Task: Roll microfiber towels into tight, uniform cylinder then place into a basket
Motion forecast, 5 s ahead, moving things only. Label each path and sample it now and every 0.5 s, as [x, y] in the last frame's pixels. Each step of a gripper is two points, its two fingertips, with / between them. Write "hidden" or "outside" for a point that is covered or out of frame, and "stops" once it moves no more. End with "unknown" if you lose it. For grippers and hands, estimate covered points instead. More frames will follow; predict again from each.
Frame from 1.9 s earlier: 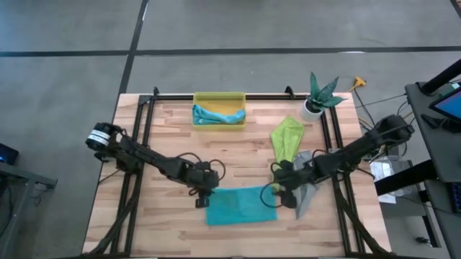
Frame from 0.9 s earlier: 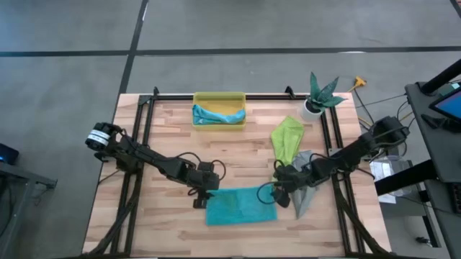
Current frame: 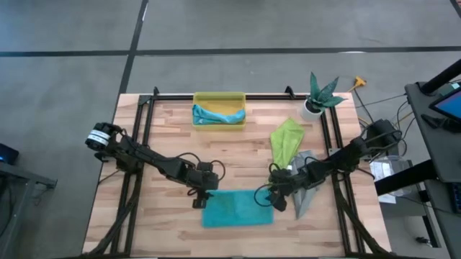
robot's left gripper: [214, 187]/[213, 195] [211, 187]/[210, 195] [211, 187]/[210, 195] [211, 187]/[210, 194] [208, 187]/[207, 194] [218, 184]/[216, 192] [228, 184]/[226, 192] [226, 184]/[224, 192] [236, 181]/[235, 189] [247, 178]/[245, 186] [244, 181]/[242, 189]
robot's right gripper: [266, 199]/[268, 191] [267, 198]/[270, 191] [266, 198]/[267, 194] [266, 195]/[266, 194] [269, 196]/[269, 195] [267, 199]/[267, 198] [272, 201]/[271, 200] [272, 204]/[272, 204] [272, 207]/[271, 207] [274, 212]/[274, 212] [275, 213]/[275, 213]

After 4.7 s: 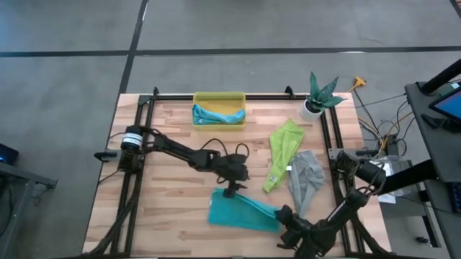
teal microfiber towel: [242, 212] [243, 214] [244, 215] [245, 217] [246, 219] [246, 219] stops
robot's left gripper: [249, 180]/[247, 187] [242, 184]/[240, 191] [238, 196]/[235, 203] [235, 199]/[233, 207] [235, 202]/[233, 210] [234, 203]/[233, 211] [235, 202]/[234, 210] [234, 203]/[233, 211] stops
robot's right gripper: [274, 212]/[274, 211] [276, 212]/[275, 212] [276, 210]/[276, 210] [279, 207]/[278, 207] [279, 209]/[279, 209] [282, 205]/[282, 204] [268, 203]/[269, 200] [257, 201]/[257, 199] [258, 213]/[256, 207] [254, 208]/[252, 198] [251, 212]/[249, 204]

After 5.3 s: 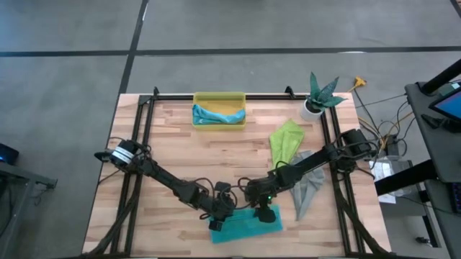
teal microfiber towel: [246, 223] [246, 223] [246, 223] [246, 224] [247, 217] [249, 215] stops
robot's left gripper: [234, 206]/[232, 214] [234, 206]/[232, 214] [234, 206]/[232, 214] [233, 206]/[232, 214] [227, 199]/[224, 207] [229, 201]/[227, 210] [229, 199]/[227, 208] [231, 201]/[229, 209] [230, 206]/[227, 215] [226, 203]/[225, 215] [227, 204]/[226, 215]
robot's right gripper: [253, 217]/[251, 208] [252, 216]/[250, 208] [249, 218]/[248, 214] [249, 216]/[249, 216] [249, 207]/[249, 207] [252, 204]/[252, 204] [249, 208]/[249, 207] [252, 207]/[252, 207] stops

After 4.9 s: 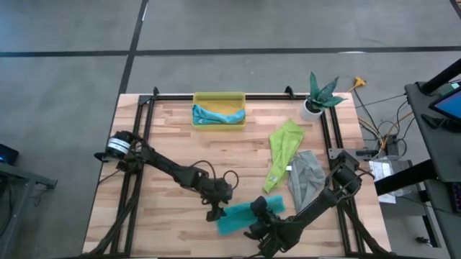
robot's left gripper: [227, 204]/[226, 216] [227, 205]/[226, 212] [225, 204]/[225, 204] [225, 206]/[225, 206] [225, 211]/[225, 211] [224, 210]/[224, 210] [222, 209]/[222, 209] [221, 213]/[221, 213] stops
robot's right gripper: [253, 207]/[253, 207] [254, 206]/[254, 206] [256, 204]/[256, 204] [257, 205]/[257, 205] [259, 207]/[259, 207] [260, 209]/[260, 209] [259, 210]/[259, 210] [259, 211]/[259, 211] [260, 219]/[259, 215] [257, 222]/[256, 217] [259, 215]/[259, 215]

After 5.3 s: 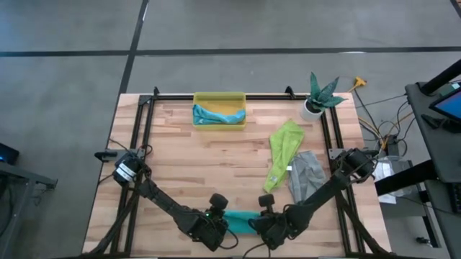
robot's left gripper: [221, 213]/[221, 213] [219, 212]/[217, 216] [219, 199]/[218, 203] [228, 200]/[227, 203] [231, 209]/[231, 212] [228, 220]/[227, 222] [231, 220]/[230, 225] [235, 215]/[234, 222] [230, 208]/[231, 215] [229, 213]/[230, 222] [229, 216]/[231, 225]

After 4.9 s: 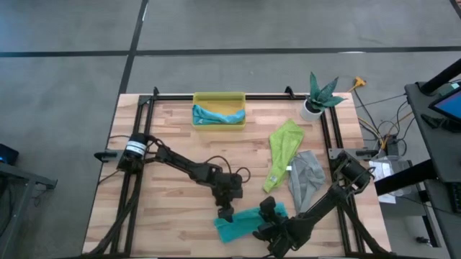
teal microfiber towel: [250, 222] [250, 222] [250, 223] [249, 223] [248, 222] [245, 218] [244, 216] [243, 213] stops
robot's left gripper: [229, 216]/[231, 225] [230, 220]/[231, 227] [229, 223]/[229, 228] [226, 225]/[226, 225] [223, 216]/[223, 216] [222, 214]/[222, 214] [222, 210]/[222, 210] [220, 210]/[220, 210] [218, 206]/[218, 206] [220, 203]/[220, 203] [221, 203]/[221, 203]
robot's right gripper: [260, 211]/[260, 211] [259, 211]/[259, 211] [258, 211]/[258, 211] [258, 211]/[258, 211] [257, 211]/[257, 211] [258, 211]/[258, 211] [257, 212]/[257, 212] [261, 208]/[261, 208] [264, 205]/[264, 205] [261, 200]/[261, 200] [261, 205]/[261, 198]

